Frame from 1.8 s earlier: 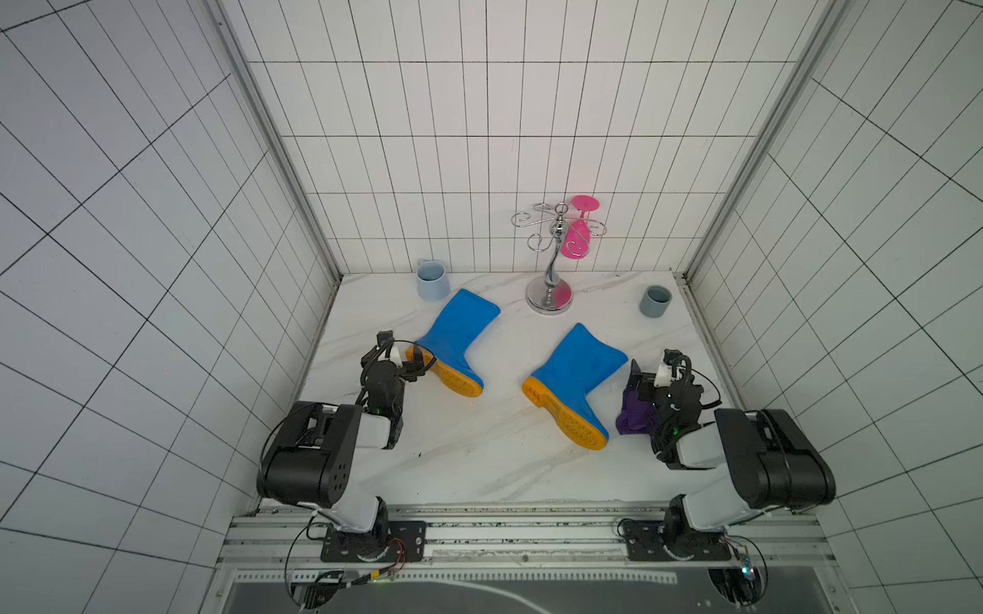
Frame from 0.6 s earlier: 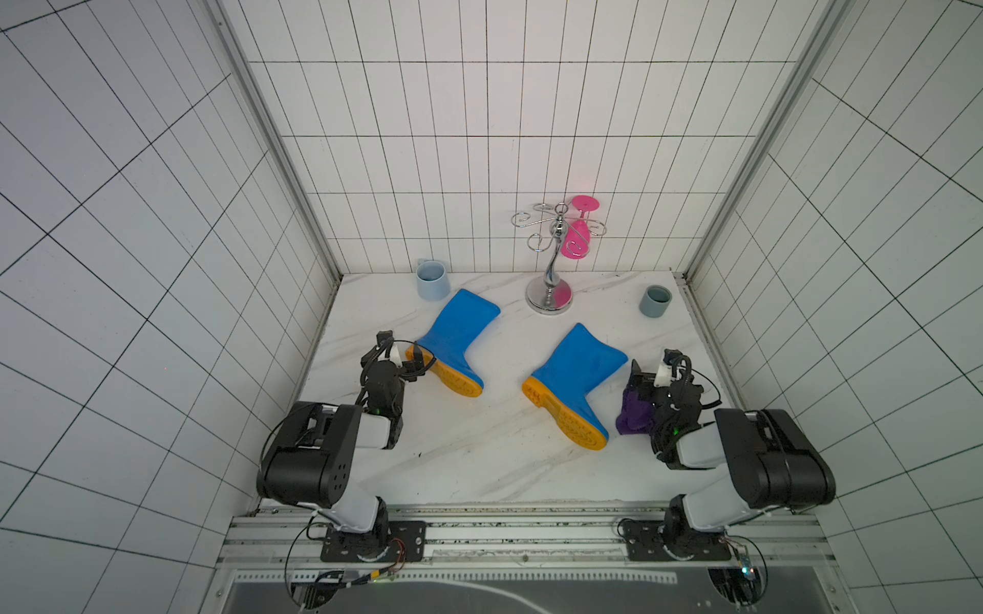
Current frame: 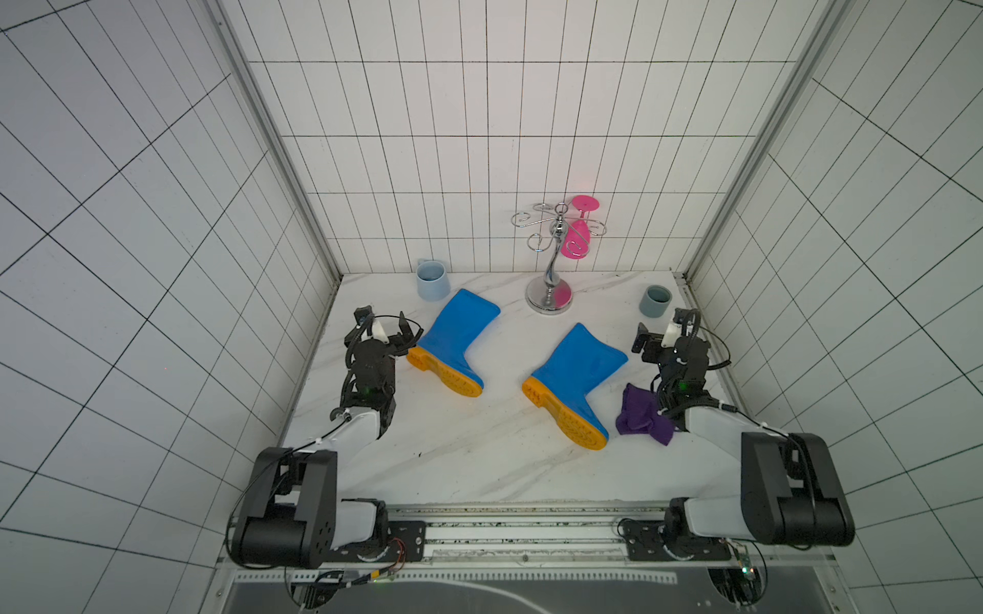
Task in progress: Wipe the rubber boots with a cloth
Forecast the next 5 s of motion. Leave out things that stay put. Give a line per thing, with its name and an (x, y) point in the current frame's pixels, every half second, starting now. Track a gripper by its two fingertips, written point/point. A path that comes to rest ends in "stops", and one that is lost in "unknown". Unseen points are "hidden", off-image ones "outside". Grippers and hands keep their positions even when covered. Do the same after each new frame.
blue rubber boot with orange sole: (573, 384) (573, 384) (573, 384) (572, 383) (571, 382) (568, 385) (561, 403) (555, 414) stops
robot's left gripper: (362, 324)/(400, 314) (425, 295)/(462, 290) (458, 322)/(494, 322) (482, 342)/(515, 344) (503, 354)/(535, 357) (515, 371)/(547, 378) (522, 406)/(555, 418) (522, 400)/(556, 413) (518, 405)/(553, 420) (494, 364)/(528, 372) (485, 367)/(516, 370)
robot's right gripper: (641, 325)/(681, 331) (624, 329)/(653, 343) (610, 343)/(630, 359) (607, 355)/(623, 370) (601, 348)/(616, 362) (584, 334)/(600, 346) (544, 336)/(560, 343) (539, 336)/(555, 340) (573, 345)/(593, 350) (588, 382)/(609, 387) (599, 414)/(621, 424)

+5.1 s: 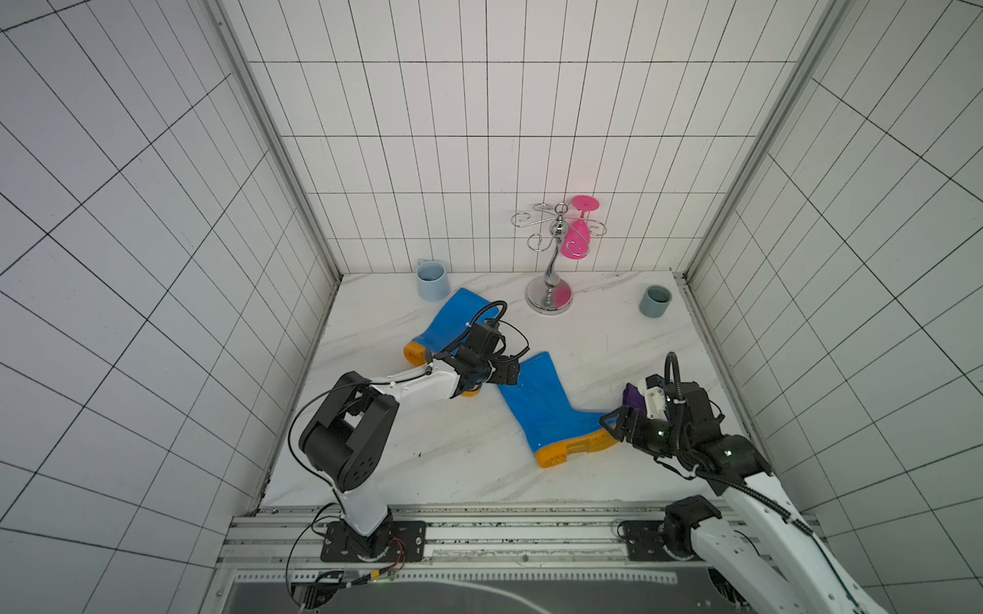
blue rubber boot with orange sole: (555, 414) (552, 413) (542, 405) (531, 396) (531, 391) (533, 390) stops
blue rubber boot with orange sole: (452, 339) (444, 332) (437, 327) stops
robot's left gripper: (486, 365)/(517, 368) (451, 356)/(482, 352) (452, 362)/(482, 358) (473, 372)/(498, 369) (472, 387)/(496, 385) (469, 394)/(491, 392) (478, 390)/(491, 387) (482, 399)/(487, 398) stops
robot's right gripper: (599, 421)/(621, 431) (597, 434)/(618, 447) (585, 419)/(608, 430) (572, 386)/(597, 390) (566, 357)/(587, 356) (570, 340)/(590, 338) (570, 360)/(590, 359) (578, 371)/(599, 371) (613, 383)/(639, 389) (633, 392)/(664, 409) (637, 405)/(666, 424)

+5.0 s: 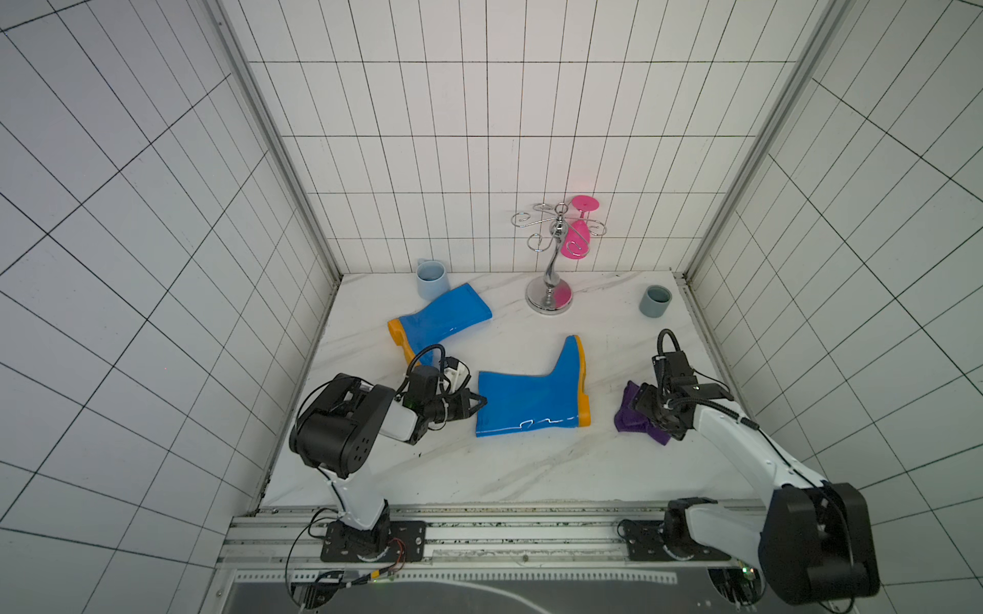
purple cloth: (645, 413) (644, 410) (628, 399) (578, 364) (530, 381) (490, 384) (521, 383) (555, 385) (567, 388) (508, 394) (504, 407)
robot's right gripper: (637, 405)/(666, 424) (643, 415)/(650, 420) (631, 401)/(633, 402) (585, 366)/(587, 366) (543, 392)/(546, 391) (497, 384)/(499, 383) (531, 376)/(533, 375) (598, 378)/(600, 378) (567, 387)/(570, 387) (499, 391)/(502, 391) (498, 407)/(500, 407)

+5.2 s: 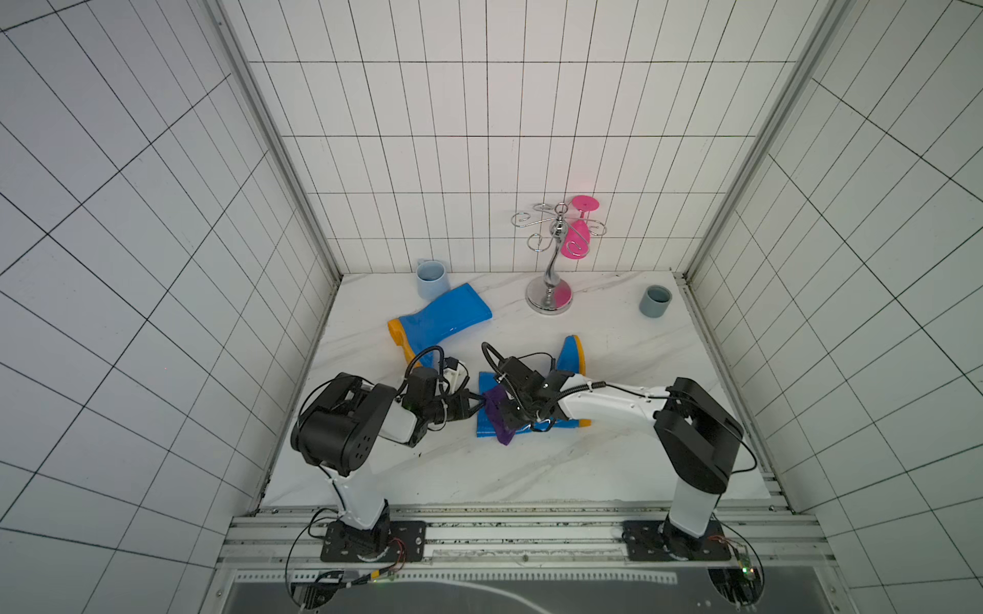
blue rubber boot with orange sole: (538, 396) (538, 396) (538, 396) (538, 396) (538, 396) (538, 396) (538, 395) (538, 392) (535, 386) (530, 377) (529, 375)
purple cloth: (502, 413) (556, 396) (564, 416) (522, 422) (501, 423) (529, 416) (558, 414) (569, 405) (565, 376) (551, 340) (553, 339)
robot's right gripper: (509, 414)/(511, 413) (562, 397)/(564, 396) (568, 416)/(571, 416) (532, 427)/(534, 427) (496, 423)/(498, 422) (537, 411)/(540, 411) (571, 415)/(574, 414) (581, 401)/(584, 401) (575, 373)/(577, 372) (561, 338)/(563, 338) (558, 333)/(561, 332)

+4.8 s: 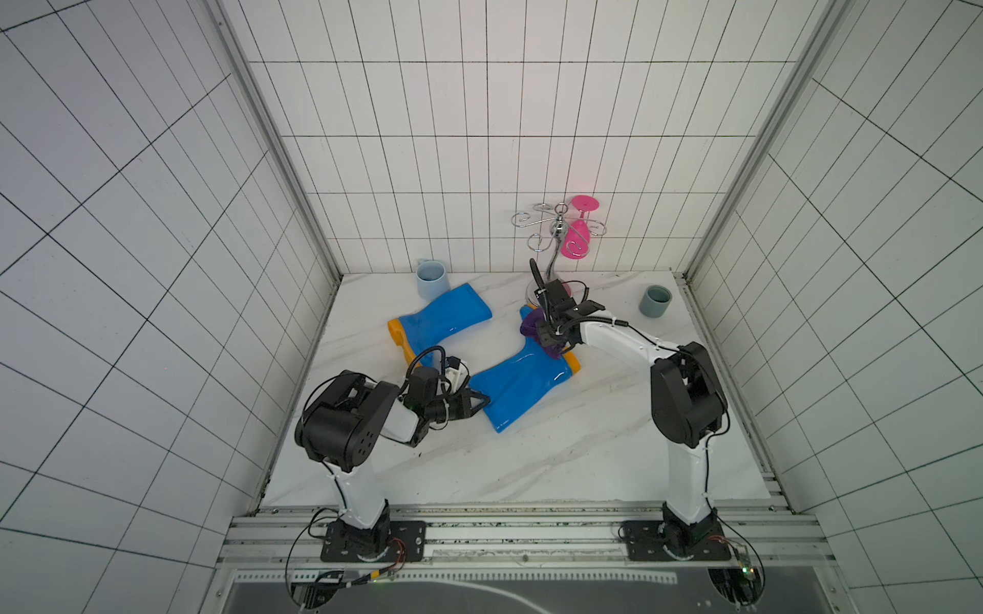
blue rubber boot with orange sole: (527, 371) (532, 379) (533, 390) stops
purple cloth: (544, 333) (564, 346) (573, 368) (565, 382) (542, 375) (535, 377) (555, 353) (560, 352) (556, 387) (553, 422) (556, 422)
robot's right gripper: (554, 330)/(556, 330) (576, 351)/(578, 351) (579, 376)/(581, 375) (580, 393)/(583, 393) (545, 375)/(548, 374) (541, 380)/(543, 379) (566, 356)/(568, 355) (570, 346)/(572, 345) (562, 391)/(564, 390) (564, 421)/(566, 421) (563, 425)/(565, 424)

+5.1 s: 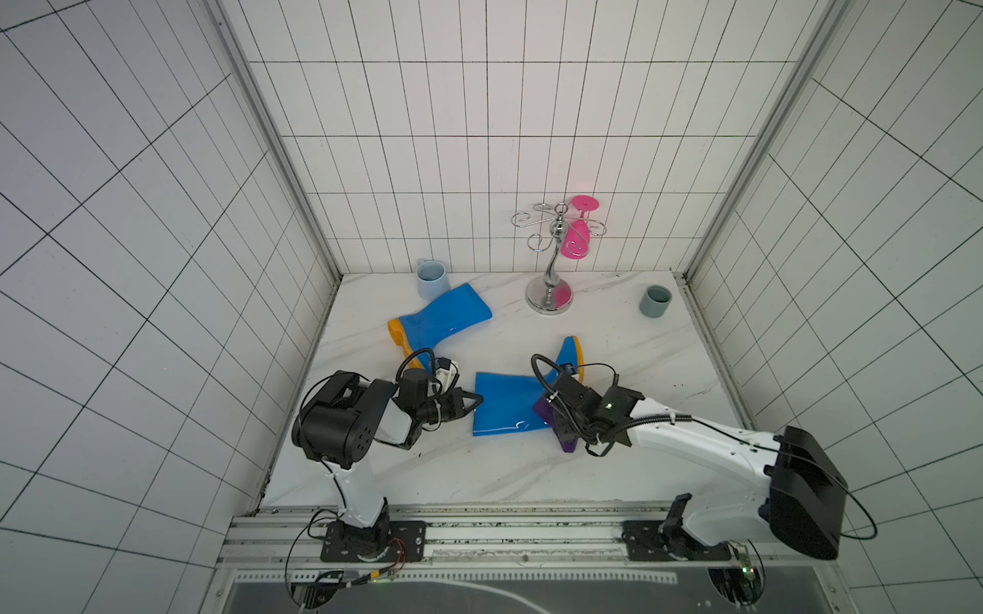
blue rubber boot with orange sole: (534, 394) (534, 394) (530, 393) (483, 368) (449, 377) (492, 392) (523, 398) (548, 402) stops
purple cloth: (558, 421) (628, 378) (628, 391) (625, 387) (633, 379) (644, 376) (657, 370) (667, 365) (661, 365) (643, 365) (586, 381)
robot's left gripper: (481, 400)/(482, 400) (481, 400)/(482, 400) (474, 391)/(475, 391) (456, 352)/(457, 352) (456, 345)/(457, 345) (537, 389)/(538, 389) (586, 414)/(586, 414) (603, 403)/(604, 403) (589, 384)/(601, 385) (510, 353)/(522, 353) (501, 392)/(510, 391)
robot's right gripper: (569, 418)/(572, 417) (634, 382)/(637, 383) (633, 394)/(636, 395) (631, 389)/(634, 390) (637, 383)/(640, 384) (649, 384)/(652, 385) (667, 368)/(670, 369) (669, 371)/(672, 373) (671, 371)/(673, 373) (655, 369)/(657, 370) (590, 385)/(592, 385)

